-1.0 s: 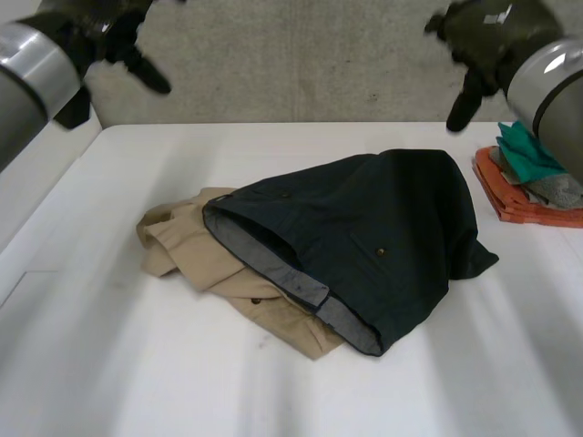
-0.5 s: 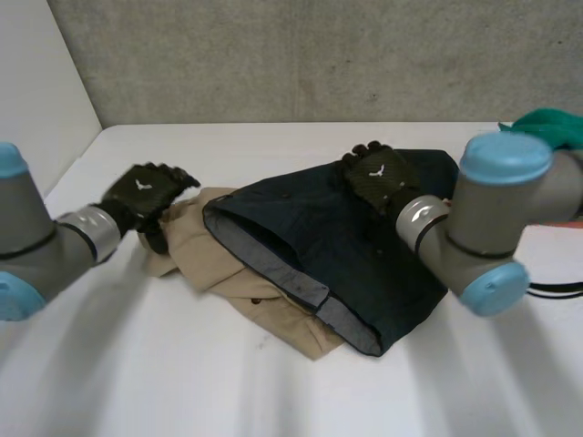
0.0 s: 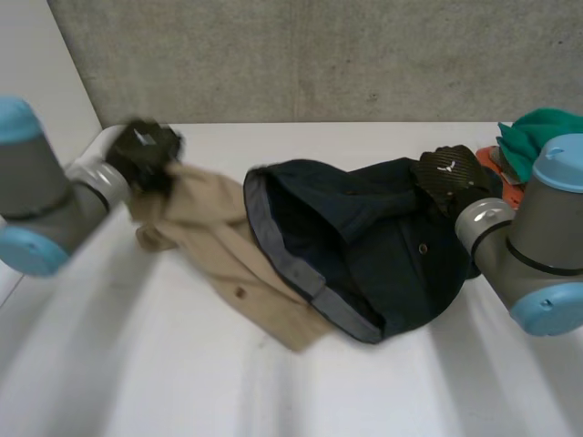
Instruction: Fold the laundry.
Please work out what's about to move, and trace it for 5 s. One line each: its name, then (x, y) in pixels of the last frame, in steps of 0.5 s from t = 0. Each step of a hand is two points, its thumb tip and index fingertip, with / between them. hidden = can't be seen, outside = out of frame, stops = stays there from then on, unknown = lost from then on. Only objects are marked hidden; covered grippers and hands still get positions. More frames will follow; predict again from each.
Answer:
dark navy shorts: (364, 241) (369, 253) (372, 253) (372, 249) (344, 237) (310, 132) (318, 202) (326, 273) (341, 223) (335, 226) (335, 226)
tan khaki shorts: (230, 250) (75, 170) (77, 178) stops
left gloved robot hand: (166, 189)/(179, 164) (62, 119)/(64, 41) (248, 226)/(287, 136) (266, 237)/(299, 202) (239, 182)/(255, 157) (351, 27)/(369, 5) (314, 123)/(337, 98) (278, 219)/(306, 192) (275, 204)/(296, 177) (254, 199)/(278, 106) (221, 305)/(257, 248)
right gloved robot hand: (426, 206)/(414, 178) (419, 234)/(404, 209) (414, 271)/(399, 191) (394, 367)/(375, 278) (382, 324)/(361, 242) (486, 236)/(492, 138) (465, 294)/(461, 214) (444, 352)/(431, 290) (460, 193)/(450, 156) (474, 188)/(467, 110) (415, 320)/(392, 264)

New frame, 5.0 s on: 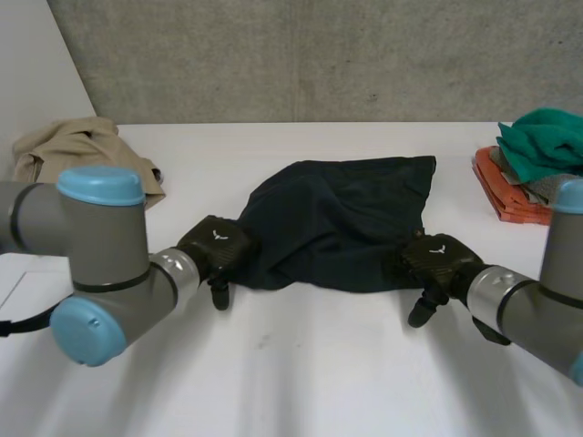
dark navy shorts: (335, 226) (335, 218) (353, 224) (366, 214) (381, 209) (357, 191) (332, 164) (332, 178) (339, 218) (346, 247) (351, 264)
left gloved robot hand: (221, 305)/(257, 248) (256, 248)/(272, 222) (253, 268)/(283, 207) (272, 308)/(310, 250) (298, 270)/(321, 237) (241, 176)/(257, 158) (200, 93)/(216, 76) (219, 147)/(236, 125) (248, 269)/(265, 242) (267, 248)/(290, 217) (278, 235)/(304, 202)
right gloved robot hand: (415, 320)/(392, 264) (407, 268)/(392, 237) (455, 214)/(440, 186) (485, 184)/(474, 159) (491, 173)/(480, 146) (497, 178)/(484, 150) (477, 134)/(466, 106) (455, 160)/(443, 132) (442, 259)/(427, 229) (473, 263)/(457, 235) (492, 266)/(475, 239)

